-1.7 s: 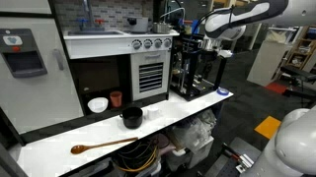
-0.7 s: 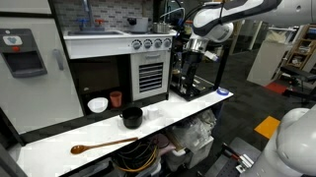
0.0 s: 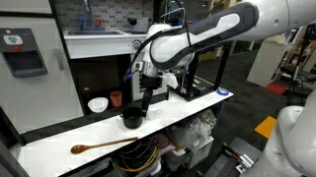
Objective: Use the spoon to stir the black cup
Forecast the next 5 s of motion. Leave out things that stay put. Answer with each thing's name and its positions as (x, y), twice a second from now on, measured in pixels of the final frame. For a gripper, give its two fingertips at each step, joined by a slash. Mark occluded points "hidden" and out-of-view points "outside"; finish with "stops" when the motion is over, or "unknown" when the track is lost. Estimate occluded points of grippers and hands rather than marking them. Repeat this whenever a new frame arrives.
gripper: (147, 105)/(144, 115) (129, 119)/(128, 131) (128, 119)/(127, 131) (124, 119)/(124, 132) (108, 125)/(109, 138) (105, 130)/(107, 142) (107, 133)/(109, 145) (108, 135)/(110, 146) (108, 135)/(111, 147) stops

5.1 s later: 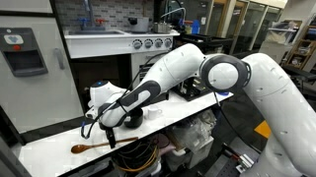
wooden spoon: (103, 145) (103, 145) (102, 145) (98, 139) (99, 118) (113, 100) (125, 89) (136, 81) (137, 88) (137, 91) (136, 95)
gripper: (109, 135)/(113, 146) (109, 138)/(113, 147) (109, 141)/(110, 143) (106, 135)/(107, 137) (107, 113)/(108, 115) (121, 92)/(123, 93) (136, 77)/(138, 78) (136, 76)/(138, 77) (138, 80)/(140, 81) (136, 84)/(138, 85) (133, 91)/(135, 92)

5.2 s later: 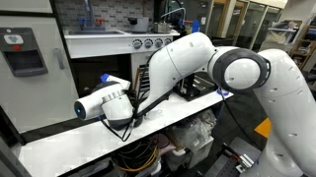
wooden spoon: (136, 95) (134, 96) (136, 96) (137, 96) (137, 97) (133, 100) (131, 102) (132, 101) (134, 100) stops
gripper: (133, 92)/(135, 93) (133, 92)/(135, 92) (135, 91)/(136, 92) (136, 89)/(138, 89) (136, 92)/(137, 92) (131, 97)/(133, 98) (127, 100)/(129, 100) (129, 98)/(131, 99) (133, 96)/(134, 96) stops

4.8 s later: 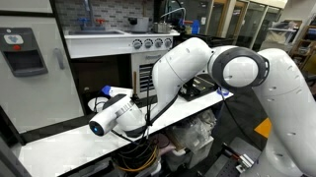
gripper: (134, 95)/(136, 96) (131, 97)/(133, 97) (128, 99)/(130, 99) (130, 98)/(132, 98) (134, 95)/(136, 95) (136, 94)/(137, 94) (134, 95)/(136, 95) (130, 98)/(132, 98) (127, 100)/(129, 100) (127, 99)/(129, 100) (130, 97)/(132, 98)

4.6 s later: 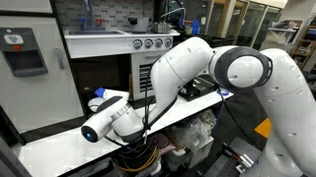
wooden spoon: (131, 101) (133, 100) (135, 99) (136, 98) (132, 101) (130, 102) (131, 101) (132, 100) (133, 99) (133, 99) (131, 94)
gripper: (128, 99)/(130, 99) (131, 97)/(133, 97) (135, 94)/(137, 95) (134, 95)/(135, 95) (128, 99)/(130, 99) (126, 100)/(128, 100) (128, 98)/(130, 99) (131, 96)/(133, 97) (132, 95)/(134, 96) (132, 95)/(134, 95) (131, 89)/(133, 89)

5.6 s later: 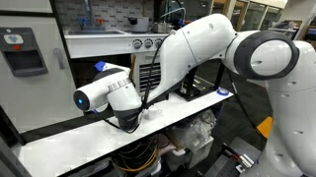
wooden spoon: (128, 88) (129, 82) (127, 84) (122, 92) (106, 107) (95, 121) (91, 131) (89, 136) (89, 139) (92, 143) (95, 147)
gripper: (129, 81)/(131, 82) (130, 76)/(132, 77) (132, 77)/(134, 78) (130, 86)/(132, 87) (116, 106)/(117, 107) (101, 119)/(101, 121) (99, 131)/(99, 133) (97, 135)/(96, 136) (96, 138)/(96, 139) (99, 137)/(99, 139) (101, 135)/(101, 142)

